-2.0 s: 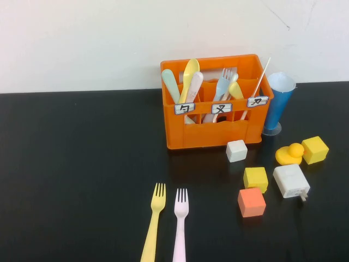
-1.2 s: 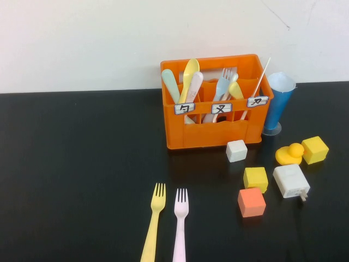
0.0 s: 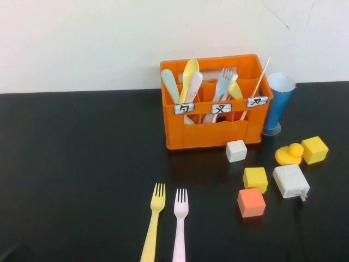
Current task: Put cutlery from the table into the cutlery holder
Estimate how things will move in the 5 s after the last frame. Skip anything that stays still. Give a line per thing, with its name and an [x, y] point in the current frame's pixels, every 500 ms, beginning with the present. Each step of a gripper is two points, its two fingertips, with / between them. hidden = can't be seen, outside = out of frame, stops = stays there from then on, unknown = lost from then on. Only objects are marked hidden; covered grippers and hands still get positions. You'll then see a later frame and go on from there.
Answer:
yellow plastic fork: [154, 224] [154, 224] [154, 224] [154, 224] [154, 225] [154, 224] [153, 183] [162, 109] [184, 66] [214, 48] [218, 71]
robot's left gripper: [11, 249]/[11, 249] [41, 203]/[41, 203] [121, 207]/[121, 207] [158, 210]/[180, 219] [165, 215]/[184, 222] [171, 217]/[177, 219] [162, 182]/[167, 184] [180, 110]/[186, 114] [182, 48]/[188, 49] [224, 38]/[230, 39] [215, 61]/[230, 61]

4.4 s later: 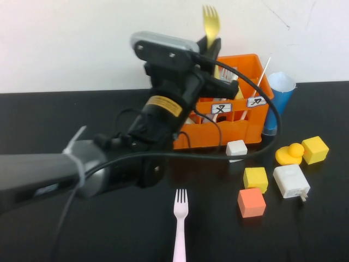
yellow plastic fork: [213, 44] [217, 66] [221, 89] [223, 98] stops
robot's left gripper: [217, 29]/[223, 30] [220, 61]/[233, 62] [205, 8]/[221, 11] [157, 86]/[157, 86] [80, 200]/[80, 200] [30, 254]/[30, 254] [23, 258]/[23, 258] [22, 256]/[22, 257] [17, 245]/[18, 246] [10, 234]/[10, 234] [10, 233]/[10, 233]
robot's right gripper: outside outside outside outside outside outside outside [288, 219]/[288, 219] [207, 208]/[207, 208] [163, 202]/[178, 197] [170, 217]/[192, 211]

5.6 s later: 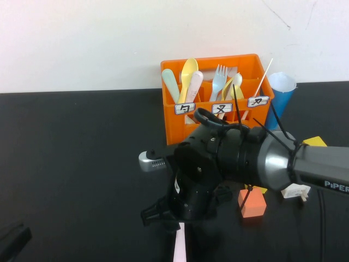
pink plastic fork: [181, 228] [225, 208] [269, 187] [283, 152] [253, 93] [226, 58] [210, 63] [208, 78] [209, 93] stops
robot's left gripper: [6, 230]/[6, 230] [10, 236]/[10, 236] [12, 239]/[12, 239] [13, 242]/[13, 242] [13, 242]/[13, 242] [12, 242]/[12, 242] [7, 237]/[7, 237] [6, 236]/[6, 236] [1, 232]/[1, 232] outside outside
robot's right gripper: [171, 228]/[191, 221] [201, 227]/[207, 224] [249, 190]/[255, 185] [290, 123]/[298, 119] [280, 59]/[289, 58] [212, 41]/[219, 39] [204, 46]/[211, 43] [198, 54]/[214, 49] [210, 10]/[215, 8] [227, 59]/[227, 59] [324, 54]/[324, 54]

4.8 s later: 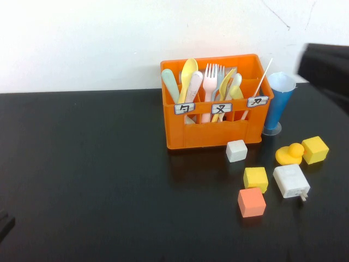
robot's left gripper: outside outside outside outside outside outside outside outside outside [4, 229]/[4, 229] outside
robot's right gripper: [297, 54]/[297, 53] [308, 83]/[308, 83] [327, 192]/[327, 192] outside outside outside outside outside stops

